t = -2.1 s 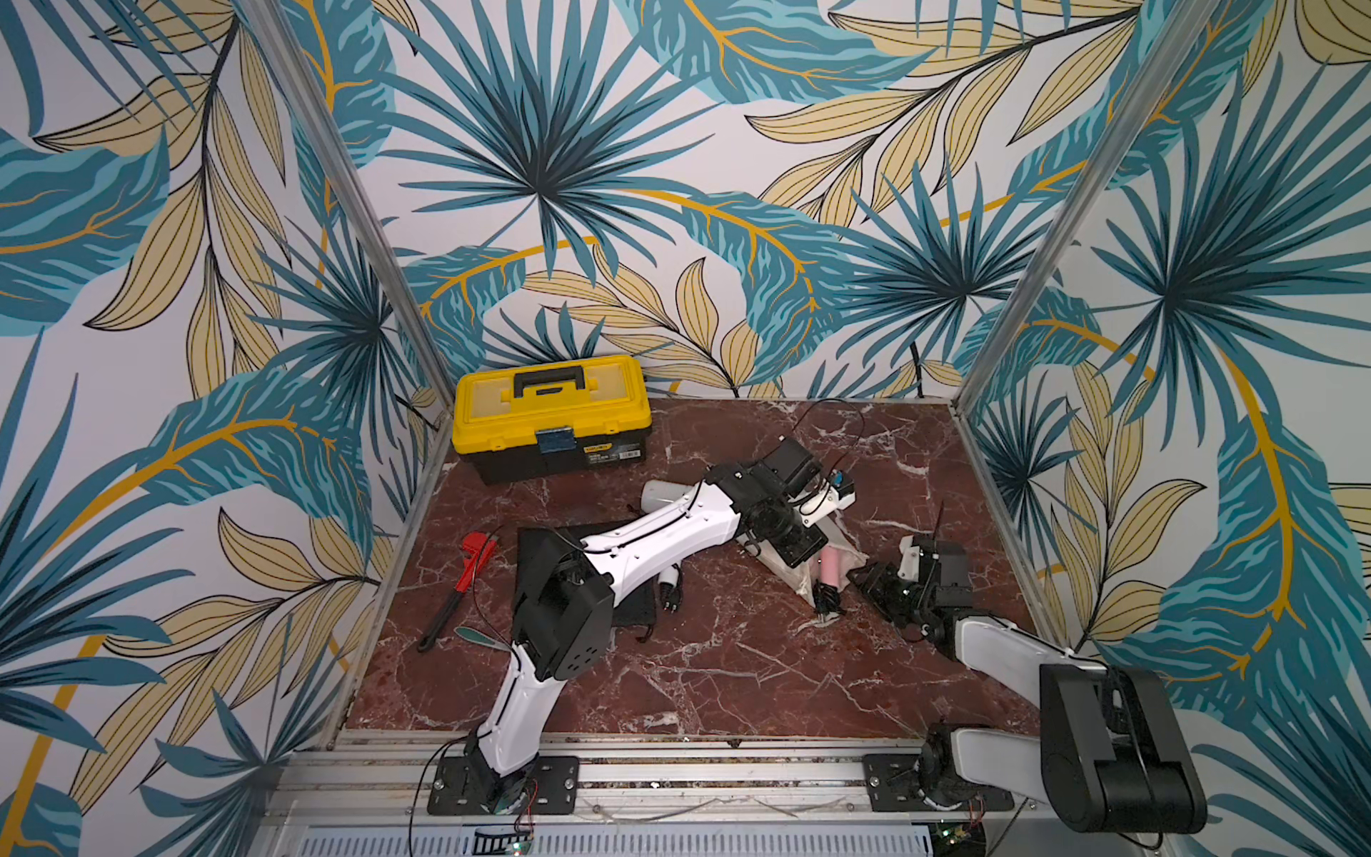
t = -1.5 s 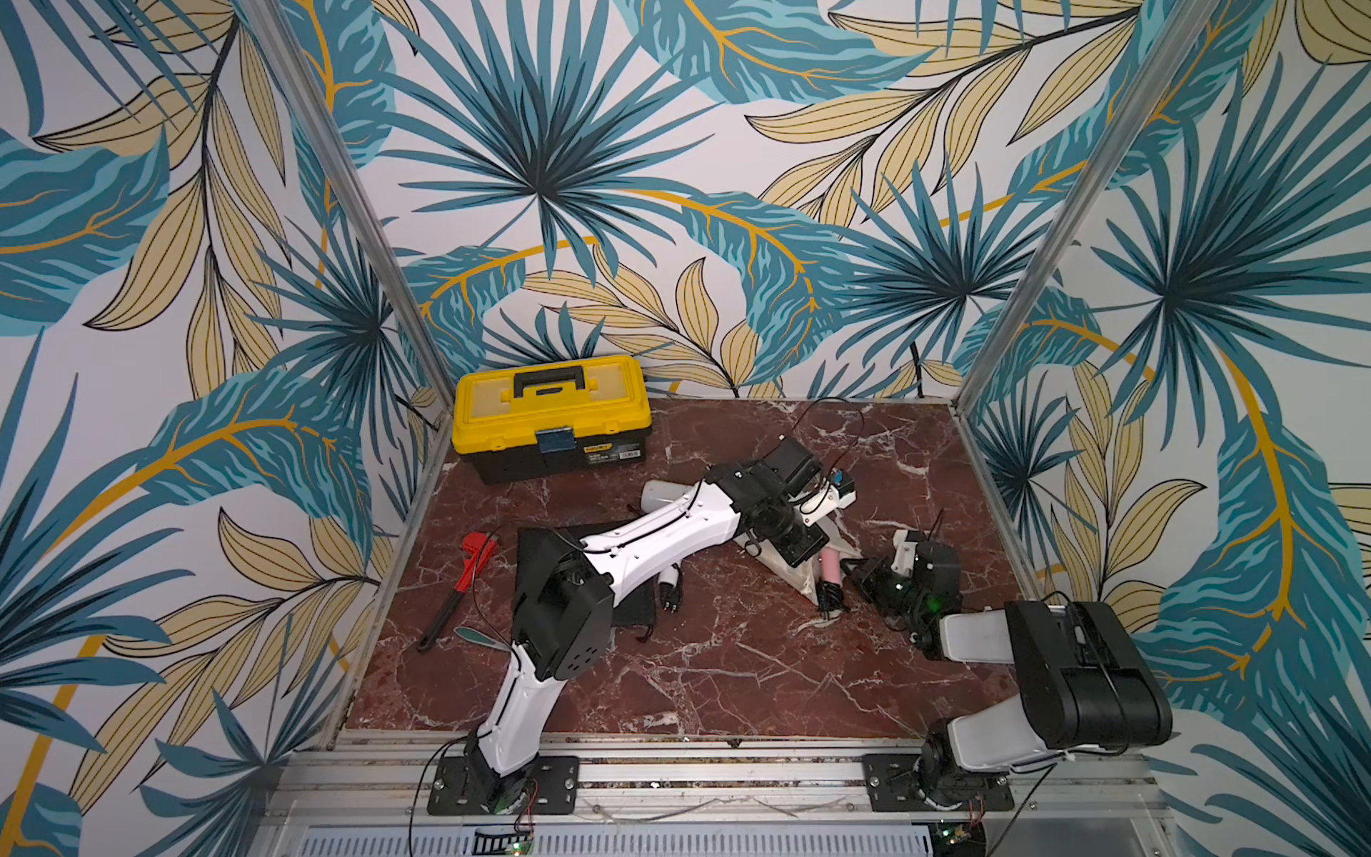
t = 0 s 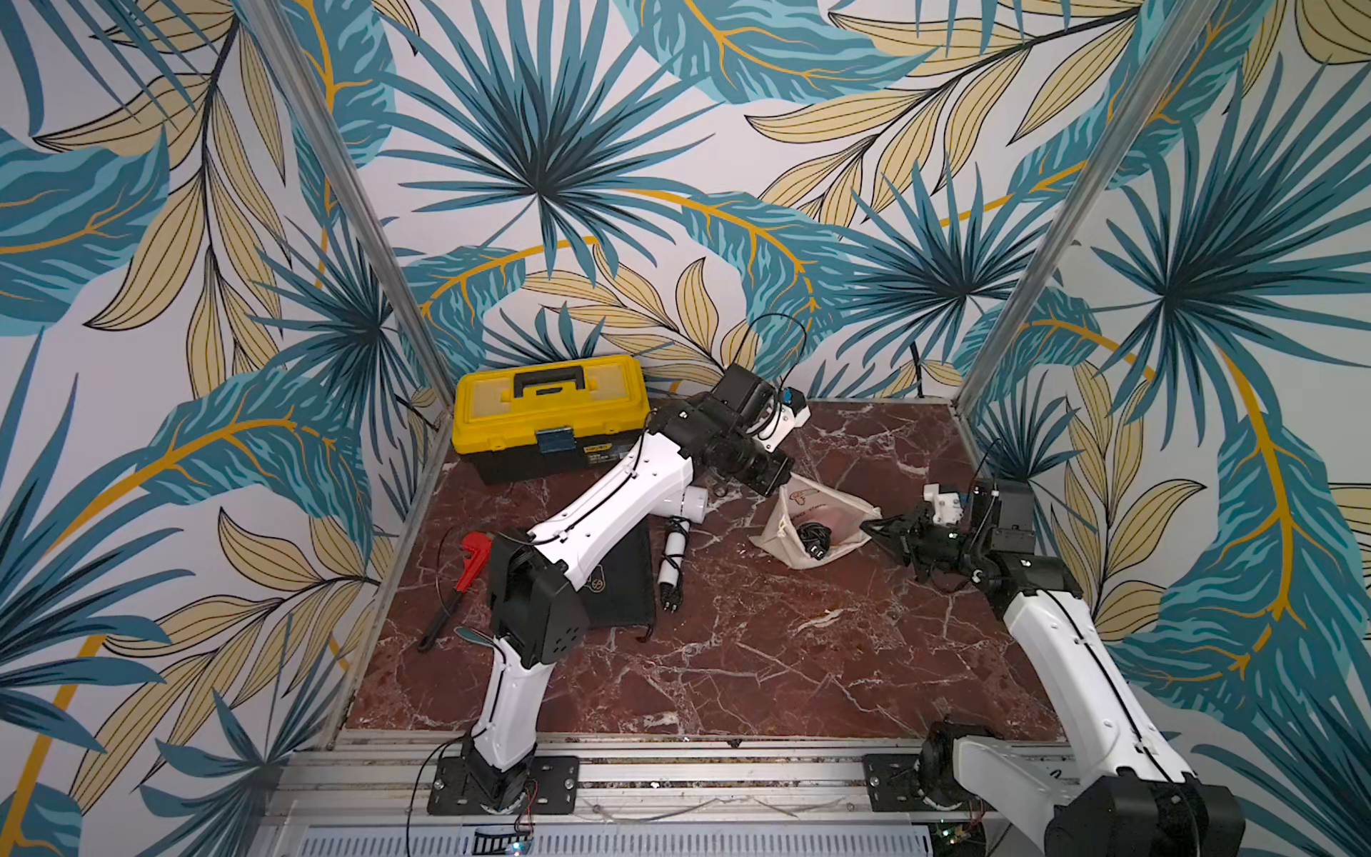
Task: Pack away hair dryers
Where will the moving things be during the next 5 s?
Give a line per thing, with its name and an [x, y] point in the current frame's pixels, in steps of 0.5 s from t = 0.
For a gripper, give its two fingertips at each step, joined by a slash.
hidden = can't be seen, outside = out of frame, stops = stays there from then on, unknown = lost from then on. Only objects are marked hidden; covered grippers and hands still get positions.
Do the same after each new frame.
beige drawstring bag: [810, 525] [806, 526] [808, 529] [803, 516] [799, 523] [781, 526] [782, 544] [795, 564] stops
pink hair dryer: [816, 531] [809, 528] [803, 525] [801, 514] [801, 518] [795, 534] [800, 559] [808, 583] stops
robot's left gripper: [784, 480]/[786, 481] [775, 491]/[776, 492] [763, 480]/[764, 480] [765, 472]/[765, 472] [778, 489]/[779, 489] [780, 479]/[780, 479] [799, 557]/[800, 557] [789, 577]/[803, 590] [779, 556]/[817, 587] [758, 633]/[790, 655] [761, 635]/[787, 653]
robot's right gripper: [863, 526]/[863, 526] [859, 533]/[859, 533] [862, 507]/[863, 507] [861, 502]/[861, 502] [857, 498]/[857, 499] [830, 507]/[830, 507] [837, 559]/[837, 559] [839, 612]/[850, 624] [879, 593]/[890, 612] [880, 564]/[884, 584] [874, 572]/[878, 591]

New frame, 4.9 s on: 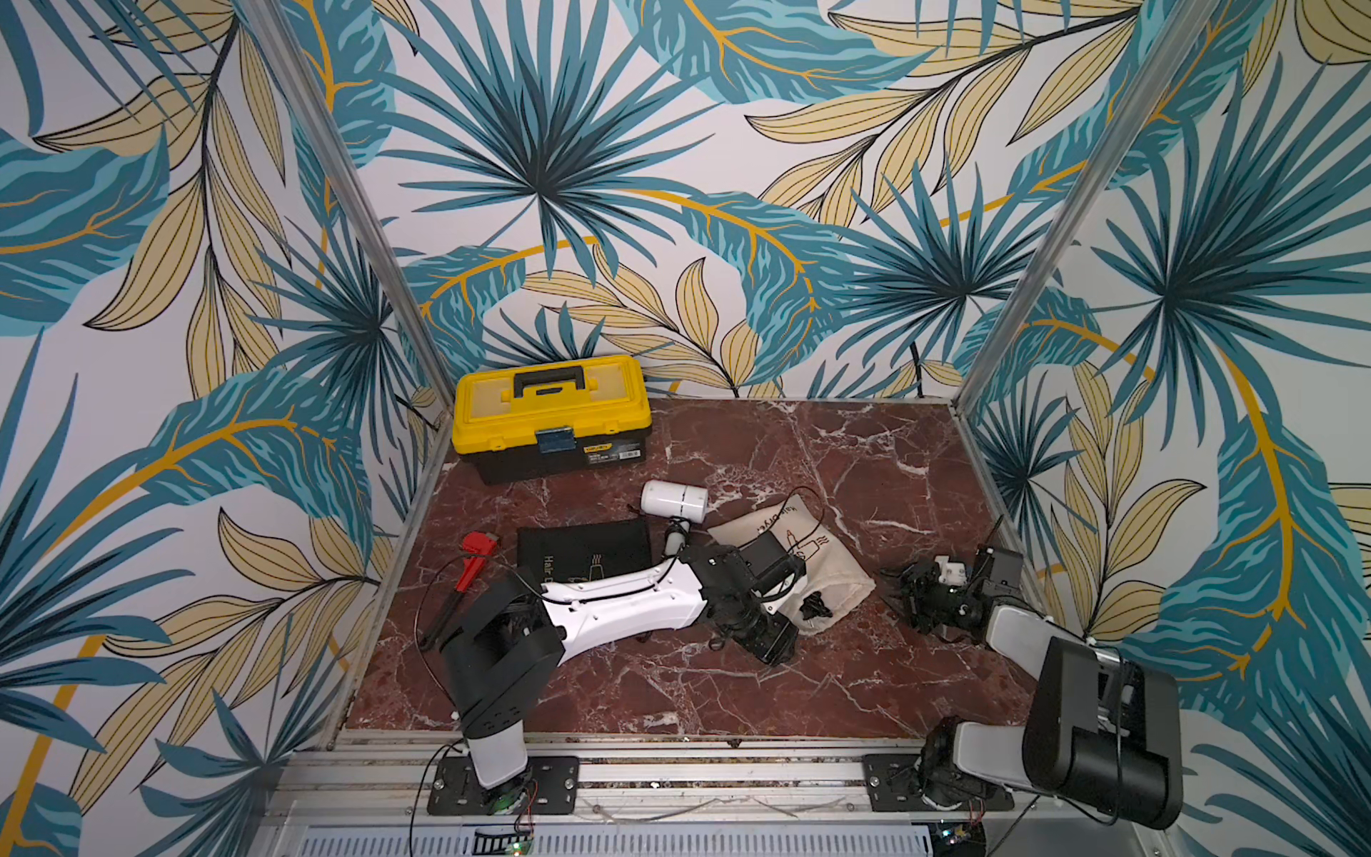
robot's right gripper: [875, 571]/[879, 591] [874, 570]/[878, 589] [873, 573]/[878, 592] [873, 573]/[878, 592] [874, 571]/[878, 590] [874, 570]/[878, 589] [874, 571]/[878, 590] [869, 577]/[872, 593] [863, 571]/[863, 588] [864, 570]/[863, 589] [859, 568]/[859, 571]

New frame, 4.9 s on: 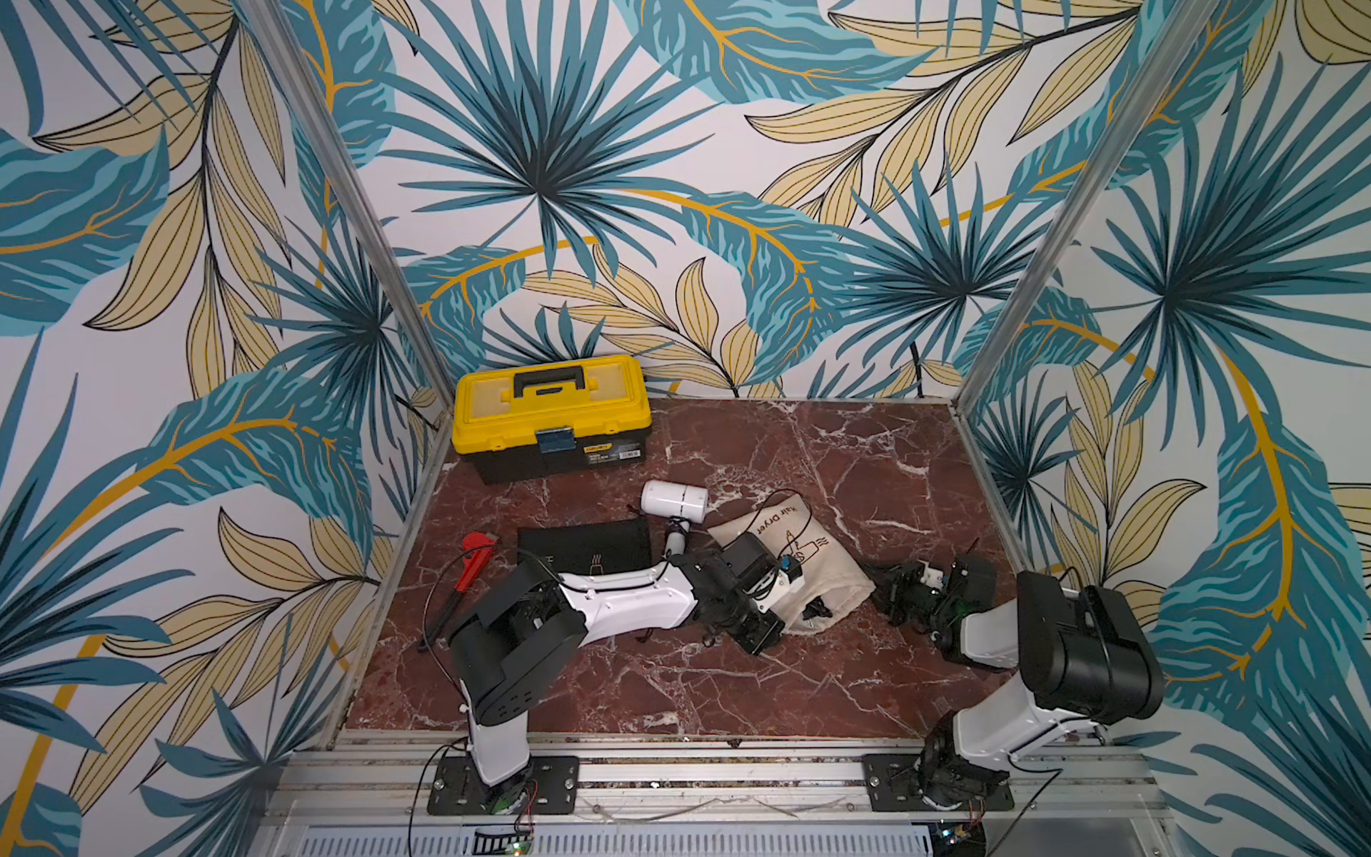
pink hair dryer: [808, 585] [808, 585] [806, 577] [801, 570] [781, 572] [775, 572] stops
robot's left gripper: [775, 643]/[776, 644] [770, 644]/[771, 645] [741, 641]/[742, 642] [711, 618]/[712, 618] [663, 617]/[664, 617] [692, 613]/[693, 614] [697, 601]/[698, 601] stops
robot's right gripper: [859, 564]/[858, 576] [861, 568]/[861, 569] [894, 542]/[894, 542] [951, 543]/[951, 543] [993, 526]/[993, 526] [875, 564]/[879, 577] [799, 611]/[809, 622] [782, 595]/[801, 602] [784, 624]/[809, 636] [773, 616]/[793, 626] [765, 609]/[769, 611]

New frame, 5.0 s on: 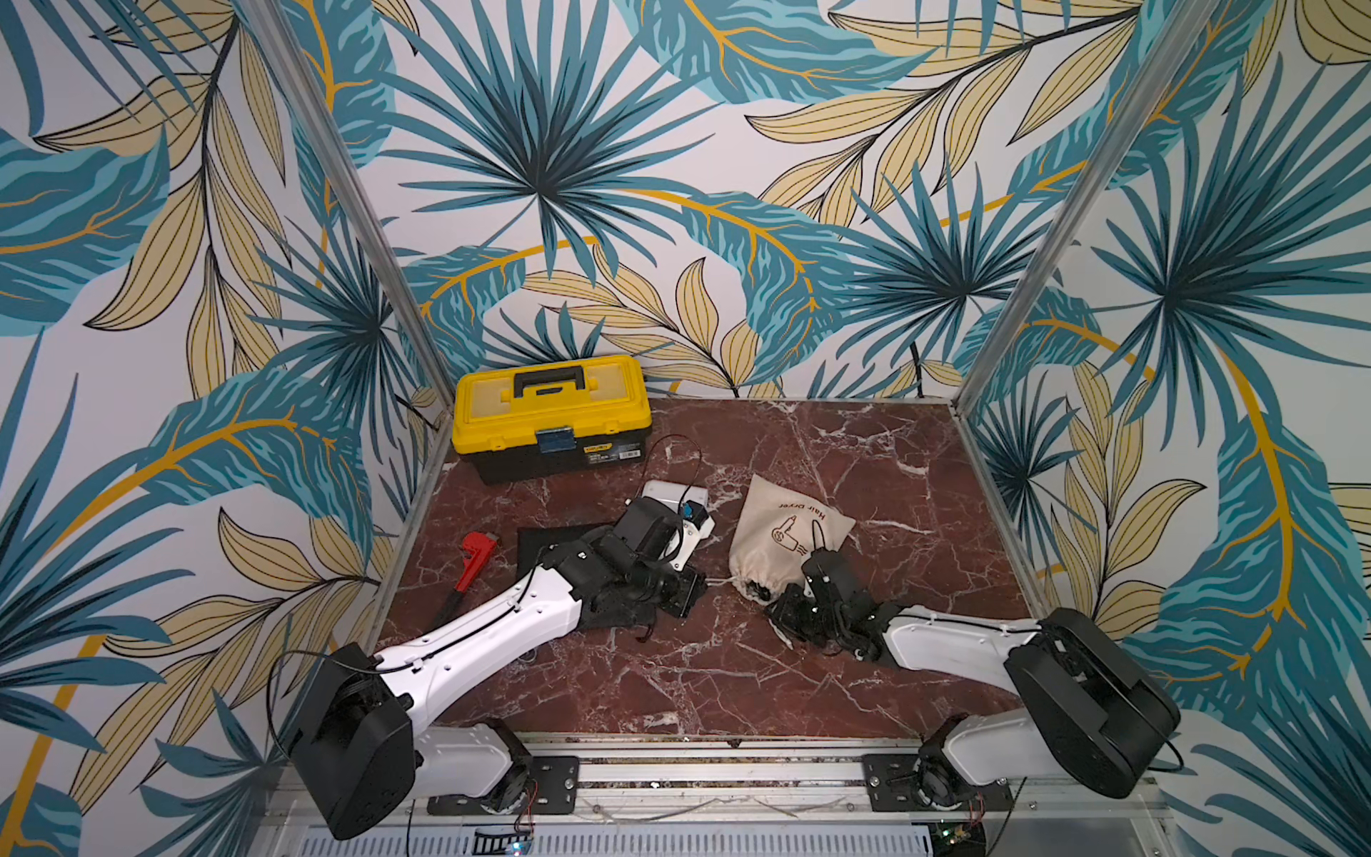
beige drawstring bag: [784, 540] [791, 559] [793, 557] [786, 565] [770, 528] [761, 560] [859, 483] [852, 489] [850, 506] stops
robot's left gripper: [704, 593]/[704, 593] [681, 542]/[682, 542] [663, 460]/[664, 460] [663, 452]/[664, 452] [612, 436]/[613, 436] [646, 417]/[647, 417] [732, 370]/[733, 370] [778, 438]/[779, 439] [787, 506]/[788, 506] [817, 559]/[835, 566] [763, 515]/[812, 539]
robot's right gripper: [767, 610]/[770, 612] [796, 583]/[796, 583] [826, 528]/[826, 528] [823, 552]/[823, 552] [842, 561]/[842, 561] [852, 522]/[852, 522] [893, 397]/[893, 397] [880, 464]/[880, 464] [870, 528]/[870, 528] [883, 544]/[896, 558] [900, 531]/[924, 551]

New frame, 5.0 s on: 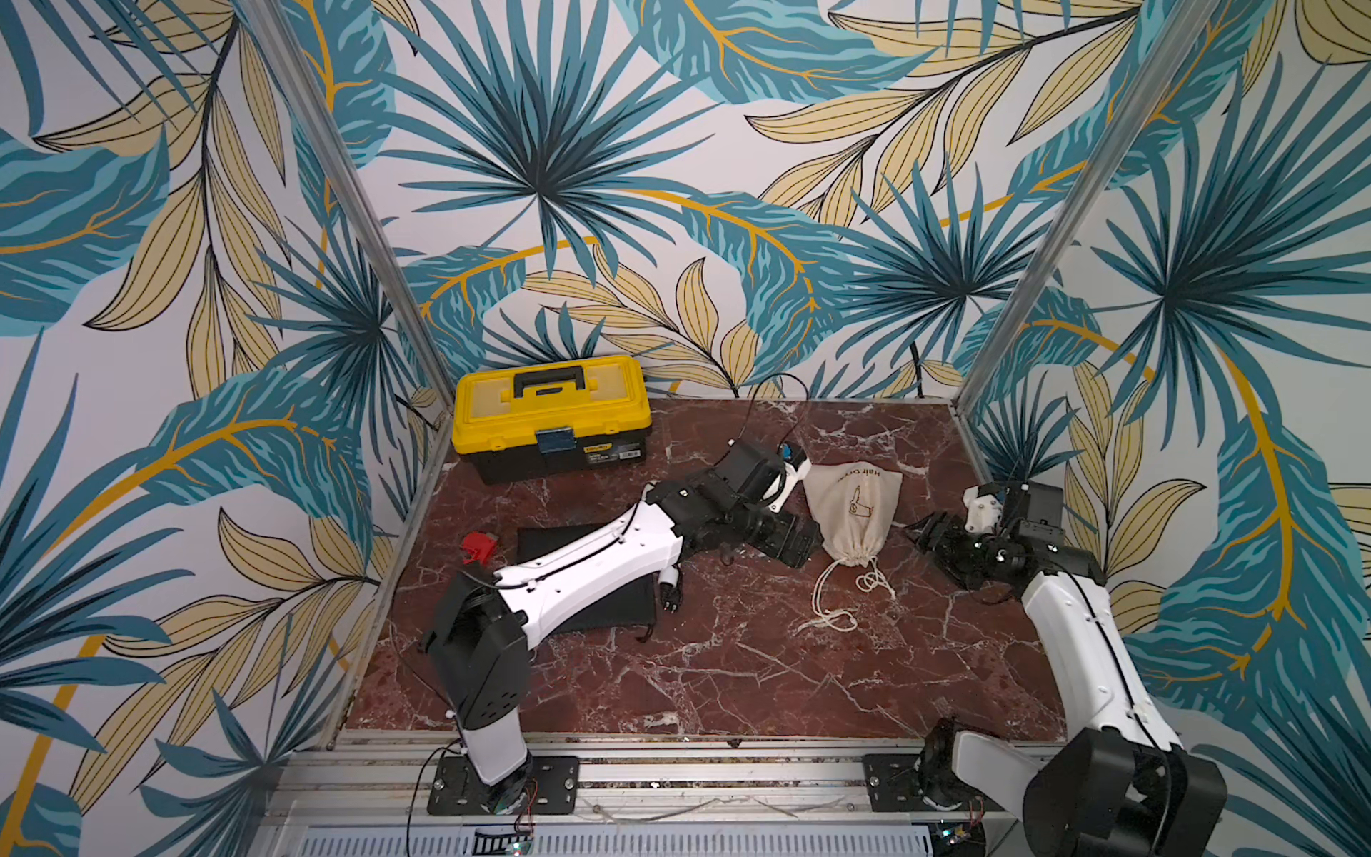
white hair dryer: [673, 536] [673, 536] [673, 536] [673, 536] [673, 536] [678, 536] [731, 541] stops
robot's left gripper: [769, 519]/[817, 543] [615, 504]/[668, 504] [569, 528]/[617, 514] [581, 526]/[624, 513] [582, 525]/[626, 513] [583, 524]/[626, 512] [624, 524]/[664, 523] [642, 513]/[679, 521] [658, 498]/[691, 509] [671, 494]/[701, 505] [697, 496]/[718, 509]
robot's right gripper: [902, 532]/[925, 552] [794, 530]/[817, 541] [690, 529]/[714, 535] [674, 553]/[698, 558] [665, 554]/[689, 558] [692, 553]/[703, 554] [752, 567]/[770, 563] [759, 572]/[784, 563] [752, 588]/[777, 579] [756, 585]/[769, 580] [766, 565]/[779, 556]

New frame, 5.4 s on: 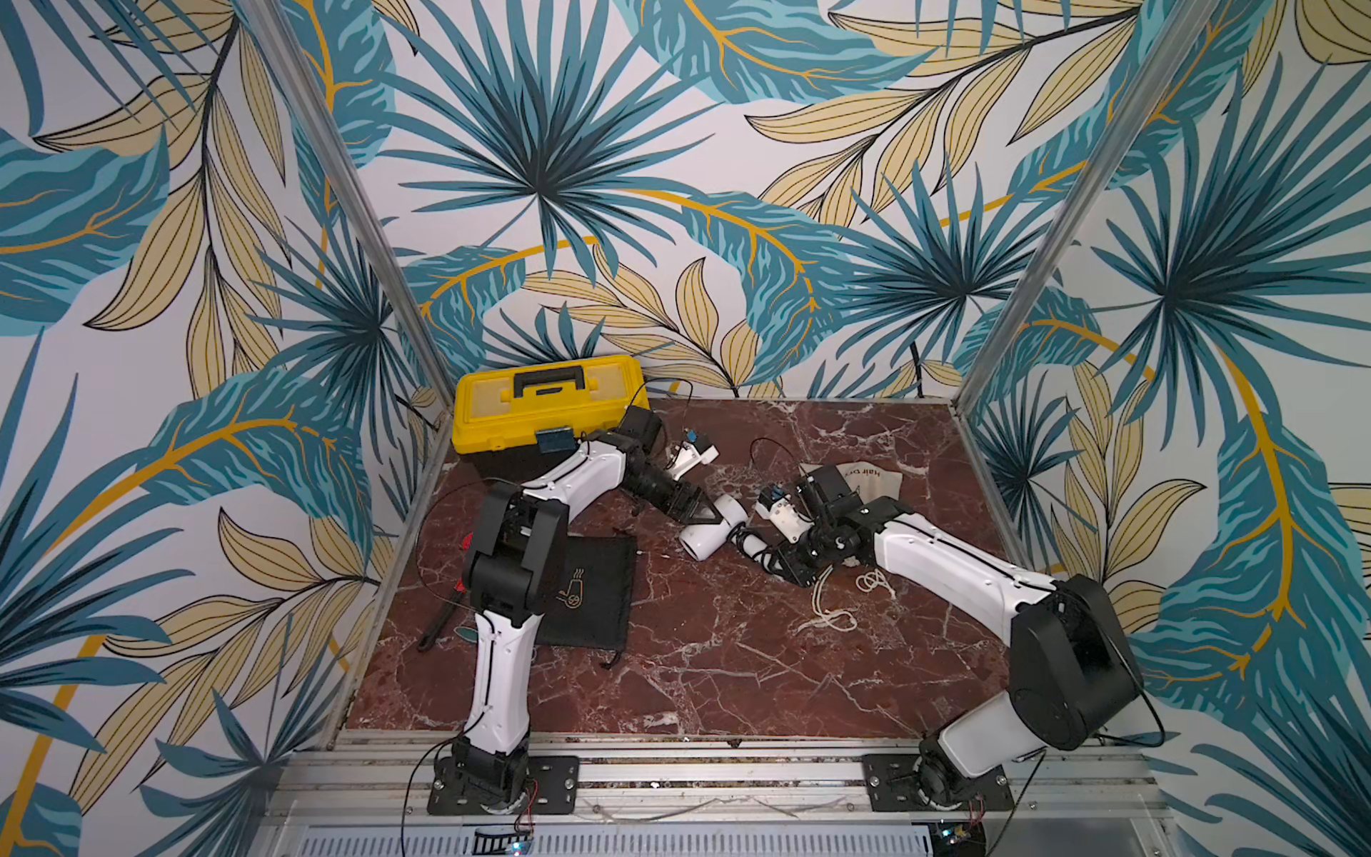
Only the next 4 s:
white hair dryer: [737, 538] [737, 538] [741, 533] [743, 526] [749, 513] [765, 499] [784, 471] [788, 447] [785, 431]
robot's left gripper: [704, 509]/[721, 518] [705, 531]/[719, 531] [711, 529]/[721, 527] [726, 524]/[730, 519] [730, 516]/[733, 512] [752, 505]/[759, 509] [778, 472]/[787, 485] [788, 443]/[800, 457] [786, 432]/[802, 446]
robot's right gripper: [772, 568]/[784, 558] [774, 569]/[786, 559] [776, 564]/[788, 554] [773, 558]/[785, 548] [777, 555]/[789, 544] [775, 555]/[788, 548] [778, 520]/[791, 518] [780, 480]/[791, 481] [780, 466]/[790, 469]

